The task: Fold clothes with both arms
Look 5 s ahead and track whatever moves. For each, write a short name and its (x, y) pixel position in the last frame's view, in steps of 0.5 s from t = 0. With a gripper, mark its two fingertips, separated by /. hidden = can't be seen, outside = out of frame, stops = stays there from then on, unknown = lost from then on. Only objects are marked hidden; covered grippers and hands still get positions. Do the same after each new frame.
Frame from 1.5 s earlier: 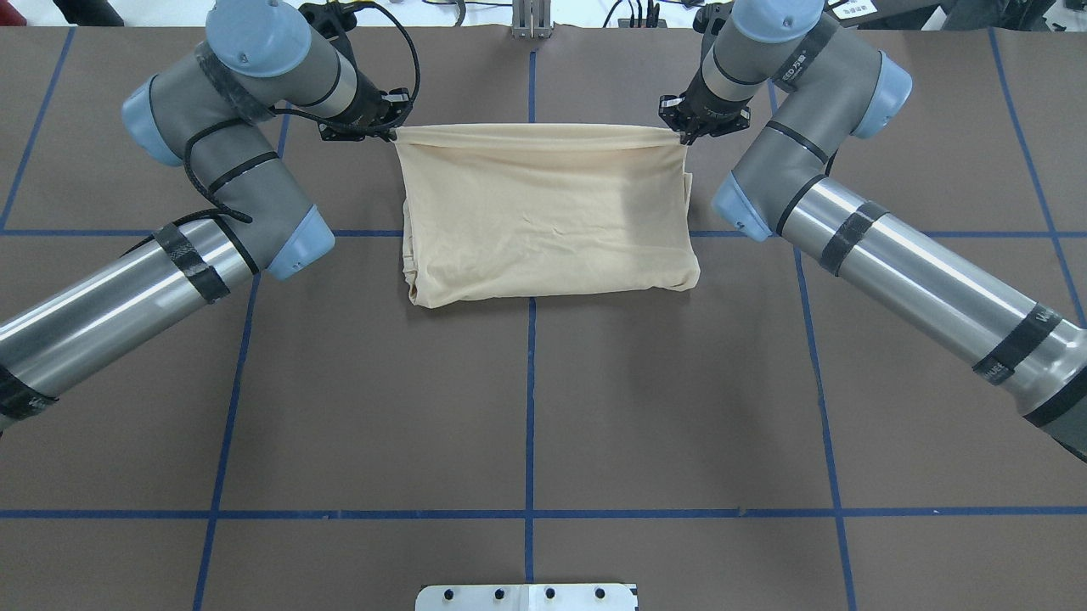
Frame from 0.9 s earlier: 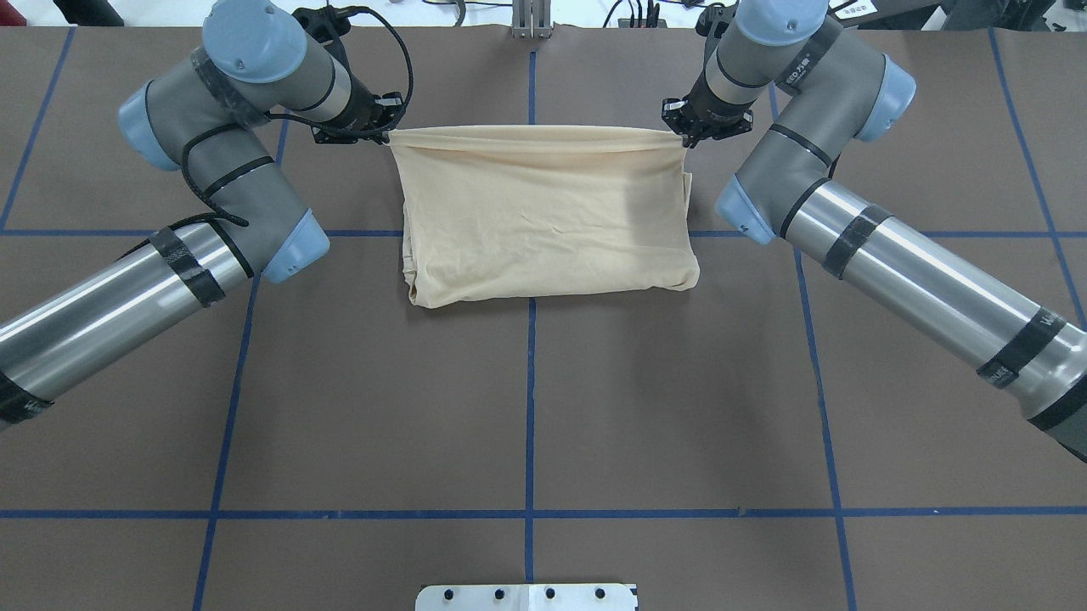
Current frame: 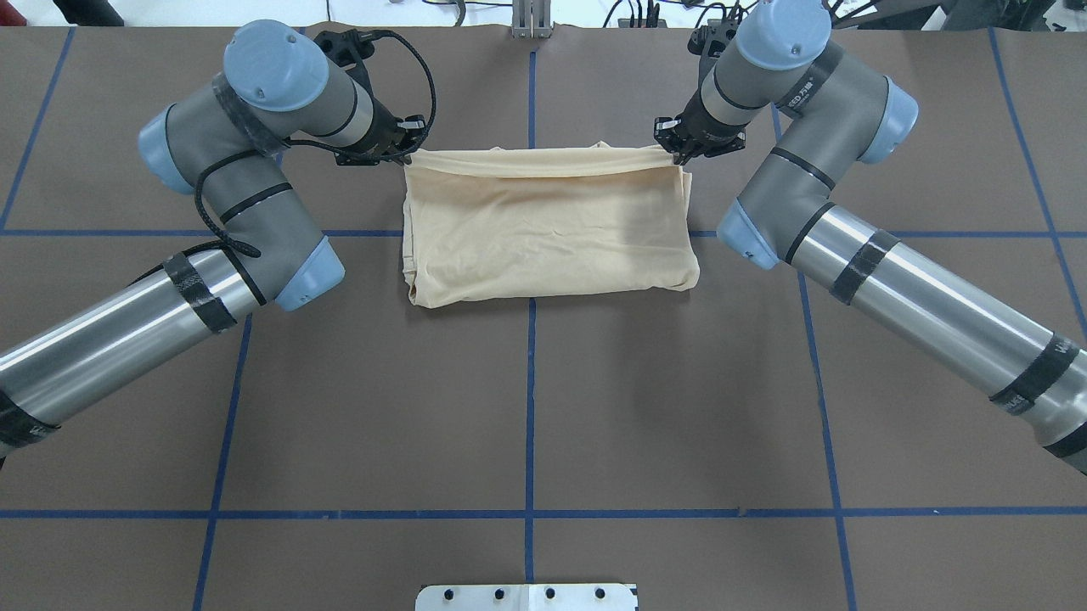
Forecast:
cream shirt: (549, 222) (549, 223) (549, 224) (549, 224) (549, 224) (549, 224) (549, 224) (549, 225) (560, 231) (602, 265) (642, 324)
robot's left gripper: (406, 159)/(407, 159) (398, 177)/(399, 176) (399, 180)/(402, 180) (384, 181)/(421, 170) (346, 186)/(407, 173) (335, 186)/(399, 173) stops
robot's right gripper: (678, 160)/(679, 160) (673, 172)/(673, 172) (674, 173)/(675, 173) (668, 172)/(697, 173) (657, 185)/(713, 185) (666, 231)/(721, 234) (654, 263)/(708, 264) (654, 275)/(686, 276) (677, 279)/(682, 279) (721, 312)/(725, 313) (761, 410)/(765, 410)

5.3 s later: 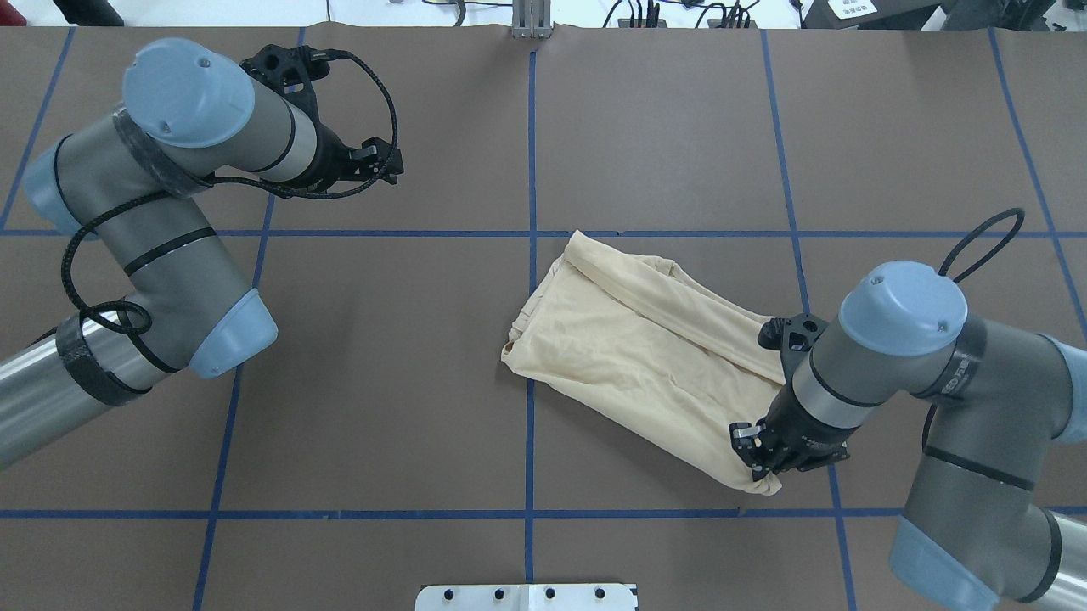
cream shirt: (662, 355) (675, 419) (683, 445) stops
robot's left gripper: (329, 190)/(392, 177) (328, 189)/(391, 177) (334, 195)/(397, 182) (400, 286)/(461, 267) (464, 384)/(521, 362) (493, 390)/(549, 370) (496, 393)/(552, 373) (505, 392)/(555, 374) (515, 392)/(560, 376) (530, 396)/(556, 387) (545, 390)/(547, 389)
robot's right gripper: (757, 473)/(762, 473) (738, 564)/(743, 565) (712, 571)/(740, 577) (658, 437)/(728, 457) (637, 340)/(706, 361) (622, 316)/(691, 335) (622, 313)/(691, 333) (624, 311)/(693, 331) (628, 303)/(697, 324) (630, 300)/(699, 321) (634, 295)/(703, 317)

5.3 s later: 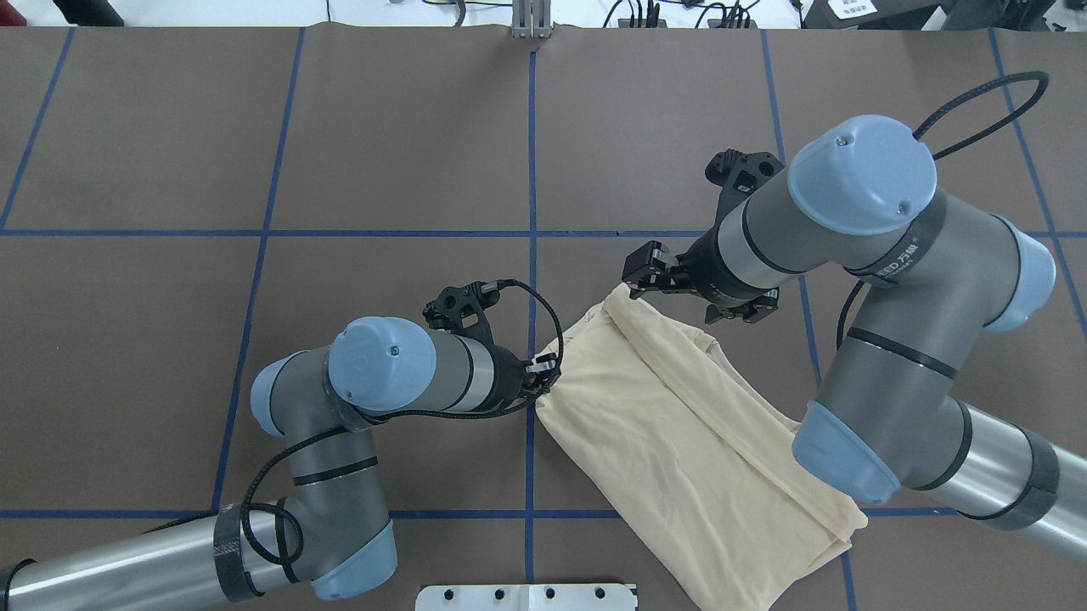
cream shirt: (688, 445) (634, 407) (571, 349) (554, 317) stops
robot's left gripper: (536, 369)/(537, 369) (494, 299)/(495, 298) (473, 227)/(474, 226) (477, 186)/(479, 185) (449, 169)/(482, 158) (393, 205)/(446, 186) (390, 299)/(444, 273) (445, 416)/(497, 385) (458, 443)/(508, 414) (458, 445)/(507, 417) (475, 443)/(508, 425)
robot's right gripper: (639, 289)/(707, 312) (649, 281)/(717, 303) (659, 281)/(727, 302) (662, 283)/(730, 304) (663, 285)/(731, 306) (651, 300)/(718, 319) (640, 300)/(705, 317) stops

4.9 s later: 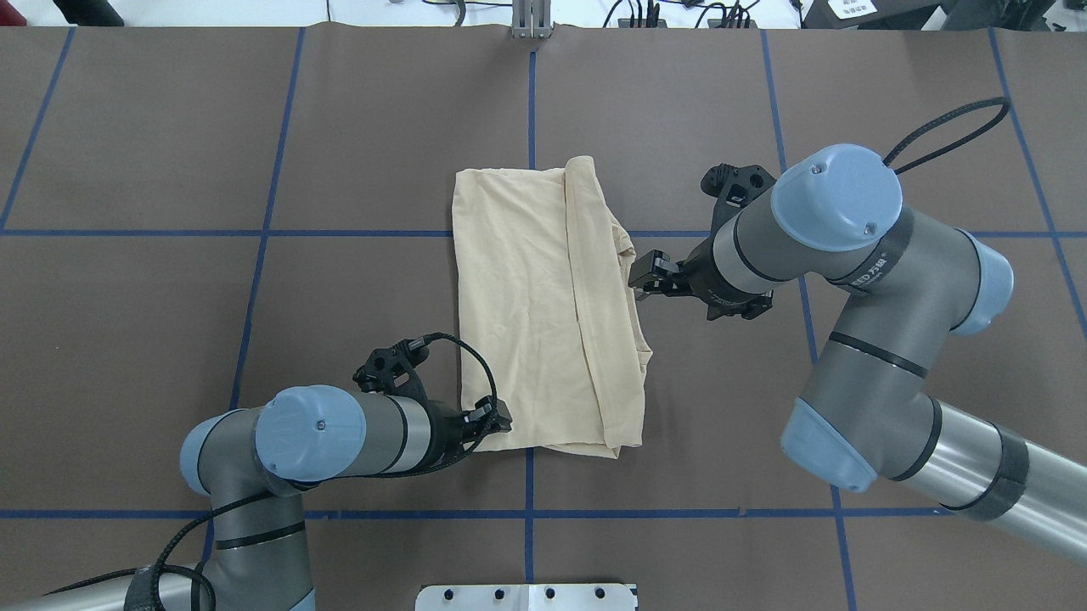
cream shirt: (550, 309) (550, 309) (550, 309) (550, 309) (550, 309) (550, 309) (550, 309) (550, 309) (548, 309) (548, 312) (557, 338)
robot's left gripper: (467, 445)/(509, 422) (490, 437)/(499, 432) (495, 434)/(496, 433) (494, 434)/(496, 433) (493, 434)/(495, 433) (492, 433)/(494, 432) (491, 433)/(493, 432) (491, 433)/(493, 432) (492, 433)/(493, 432) (494, 433)/(496, 432) (508, 475)/(510, 474)
robot's right gripper: (642, 295)/(706, 312) (645, 295)/(709, 313) (636, 319)/(699, 340) (616, 371)/(678, 392) (608, 394)/(668, 417) (598, 394)/(656, 416) (587, 393)/(634, 411) (590, 394)/(627, 408) (606, 398)/(612, 400) (610, 399)/(615, 401) (623, 433)/(629, 435)

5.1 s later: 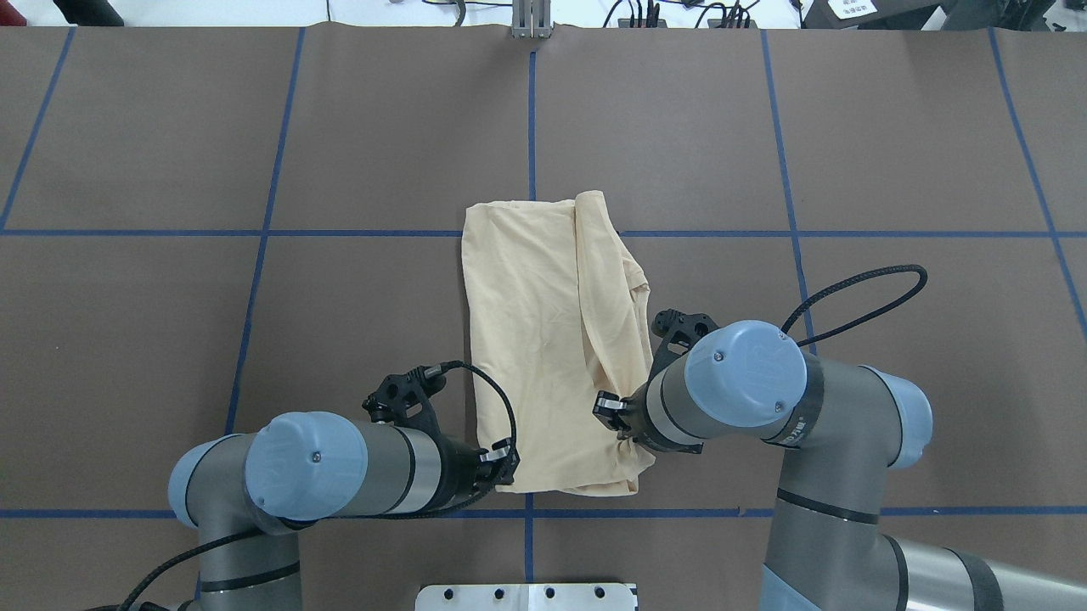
cream shirt: (559, 345) (557, 374) (554, 329) (554, 312) (555, 302) stops
robot's left gripper: (512, 493)/(514, 493) (520, 511)/(522, 510) (503, 415)/(505, 414) (497, 330)/(499, 329) (501, 292)/(503, 291) (488, 285)/(490, 284) (485, 284)/(497, 280) (429, 282)/(487, 259) (381, 279)/(443, 260) (361, 278)/(424, 260) (354, 281)/(416, 263)
robot's right gripper: (625, 447)/(631, 450) (627, 444)/(633, 446) (626, 349)/(632, 350) (600, 283)/(605, 284) (610, 267)/(615, 268) (600, 262)/(605, 263) (590, 249)/(611, 253) (569, 235)/(633, 251) (551, 333)/(617, 340) (543, 335)/(603, 332) (529, 295)/(587, 291)

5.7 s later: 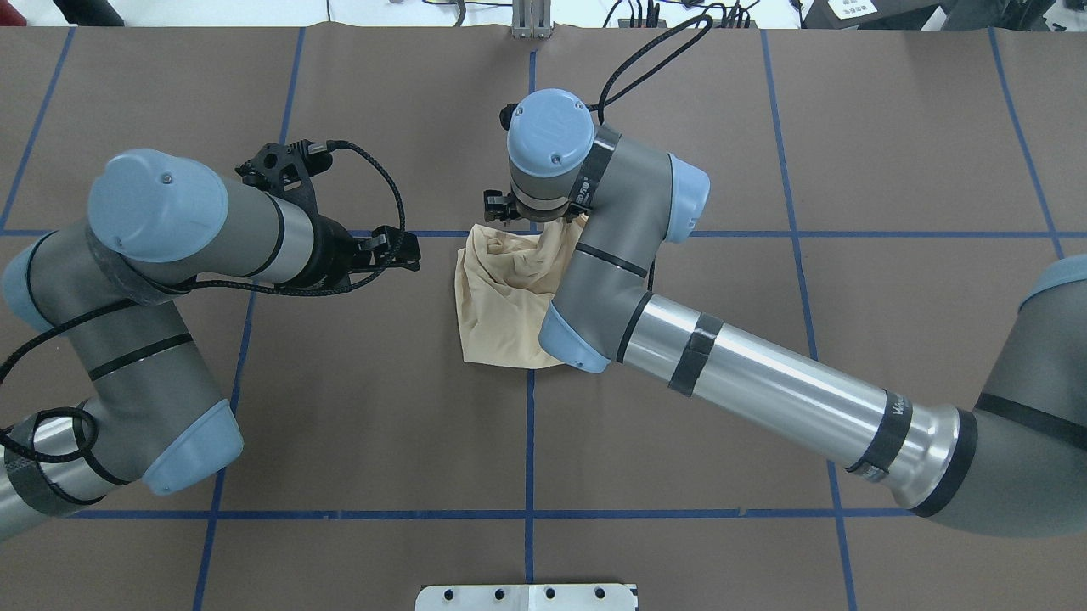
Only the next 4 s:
cream shirt: (552, 292) (552, 292) (552, 292) (552, 292) (552, 290) (551, 282) (549, 272) stops
robot's left gripper: (353, 282)/(415, 263) (345, 276)/(408, 257) (310, 277)/(373, 257) (299, 280)/(362, 261) (295, 282)/(358, 263) (293, 280)/(356, 260) (274, 263)/(338, 245) (204, 268)/(270, 255) (253, 242)/(318, 230)
robot's right gripper: (510, 221)/(567, 217) (500, 200)/(559, 195) (506, 245)/(567, 238) (493, 276)/(551, 257) (481, 265)/(537, 244) (496, 248)/(550, 228) (494, 232)/(548, 213) (495, 195)/(555, 181) (569, 151)/(634, 145)

